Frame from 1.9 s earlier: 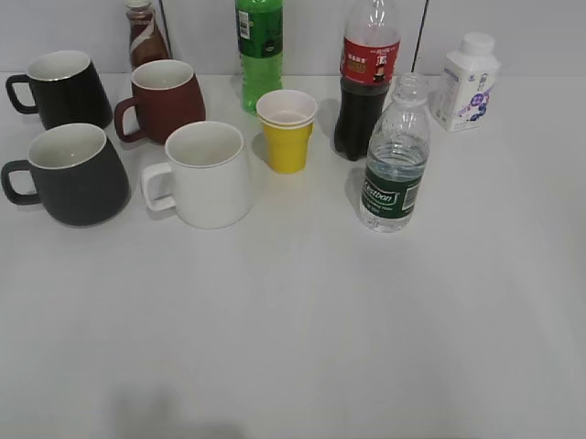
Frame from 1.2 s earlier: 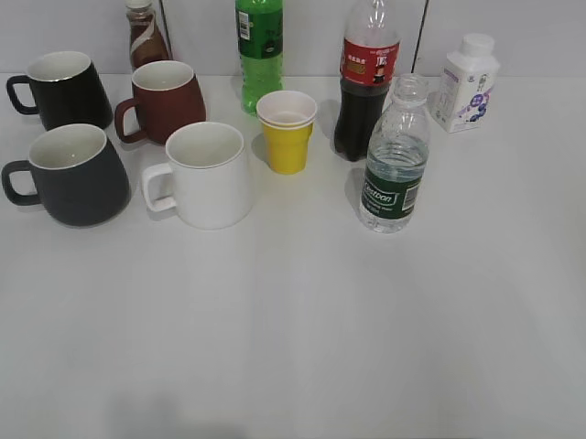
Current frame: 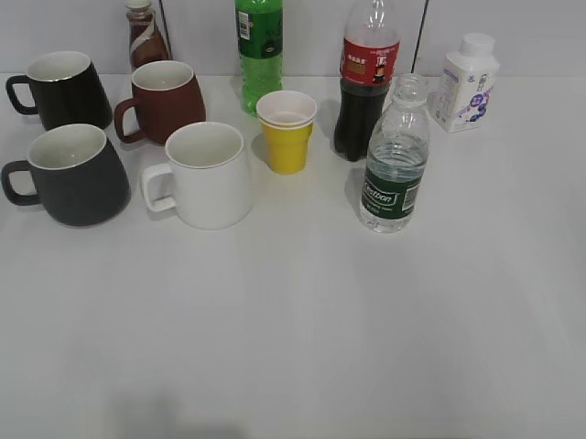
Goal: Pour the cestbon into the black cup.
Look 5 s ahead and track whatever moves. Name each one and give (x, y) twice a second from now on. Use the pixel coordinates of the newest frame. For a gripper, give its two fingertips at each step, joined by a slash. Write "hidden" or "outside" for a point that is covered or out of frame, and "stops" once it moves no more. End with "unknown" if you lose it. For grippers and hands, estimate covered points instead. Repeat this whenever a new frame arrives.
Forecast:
dark gray mug: (72, 175) (72, 175) (72, 175) (71, 175) (62, 175) (47, 166) (39, 149) (39, 143) (38, 138) (68, 148) (98, 159)
clear Cestbon water bottle with green label: (395, 157) (395, 157) (395, 157) (395, 157) (395, 157) (395, 157) (395, 157) (395, 157) (395, 157) (389, 151) (384, 144)
robot's left gripper: outside outside outside outside/(12, 186) (10, 174)/(16, 176) outside outside outside outside outside (32, 113)/(35, 115)
robot's right gripper: outside outside outside outside outside outside (535, 143)/(584, 121) (426, 239)/(472, 218) (423, 209)/(477, 204) (378, 192)/(434, 186) (368, 162)/(409, 157)

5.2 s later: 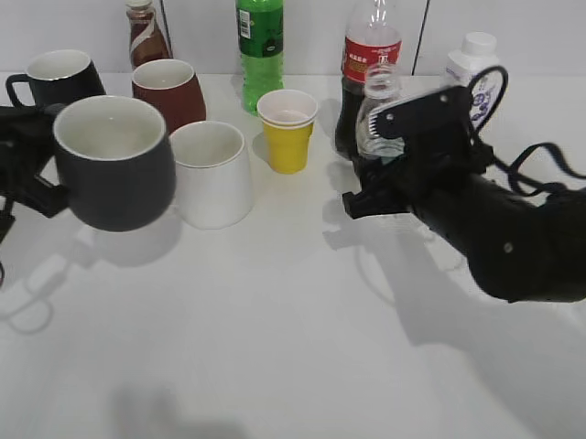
dark gray mug: (110, 163) (181, 205) (209, 218) (218, 228) (225, 235) (192, 207) (127, 166) (71, 132) (80, 155) (88, 178) (89, 181)
clear Cestbon water bottle with green label: (382, 142) (341, 94) (324, 97) (320, 86) (316, 81) (335, 88) (380, 92) (419, 95) (418, 96) (416, 97) (419, 128)
robot's left gripper: (67, 117)/(71, 119) (158, 158)/(161, 161) (174, 164)/(177, 167) (186, 181)/(189, 184) (189, 185)/(192, 188) (187, 141)/(190, 143) (43, 63)/(47, 64) (26, 117)/(29, 118) (47, 156)/(50, 157) (37, 171)/(51, 174) (24, 195)/(46, 199)
robot's right gripper: (362, 162)/(402, 148) (332, 109)/(356, 59) (322, 112)/(332, 57) (320, 97)/(321, 42) (322, 72)/(322, 15) (286, 118)/(306, 63) (382, 73)/(429, 53) (386, 116)/(428, 103) (385, 116)/(426, 106) stops

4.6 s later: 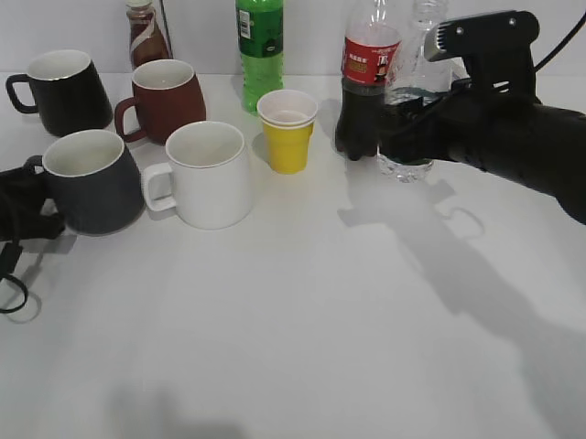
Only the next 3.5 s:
clear Cestbon water bottle with green label: (416, 97) (419, 132) (421, 155) stops
robot's left gripper: (35, 175)/(52, 178) (22, 195)/(45, 200) (6, 184)/(31, 188) outside outside stops
robot's right gripper: (385, 116)/(426, 106) (388, 126)/(429, 118) (390, 171)/(439, 162) (423, 76)/(491, 49) outside outside stops

